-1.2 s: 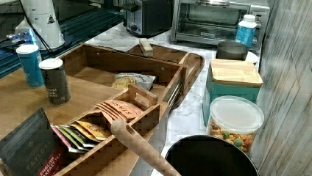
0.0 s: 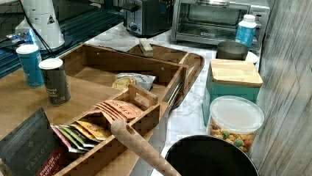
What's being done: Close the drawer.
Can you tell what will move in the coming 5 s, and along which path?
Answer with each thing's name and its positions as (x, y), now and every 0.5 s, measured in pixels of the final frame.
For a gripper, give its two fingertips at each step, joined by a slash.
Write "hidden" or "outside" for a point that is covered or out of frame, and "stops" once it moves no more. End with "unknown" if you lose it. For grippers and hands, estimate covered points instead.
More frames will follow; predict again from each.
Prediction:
wooden drawer: (121, 79) (121, 79) (121, 79) (121, 79) (121, 79) (121, 79) (121, 79) (116, 83) (111, 87) hidden hidden
silver and yellow snack bag: (134, 82) (134, 82) (134, 82) (134, 82) (134, 82) (134, 82) (134, 82) (130, 86) (126, 90) hidden hidden
black robot gripper: outside outside (149, 45)/(152, 46) (152, 48)/(155, 49) (152, 53)/(155, 54) (151, 58)/(155, 59) (147, 58)/(150, 59) (141, 62)/(144, 63) (135, 65)/(139, 66) (129, 71)/(132, 72) (121, 79)/(125, 81)

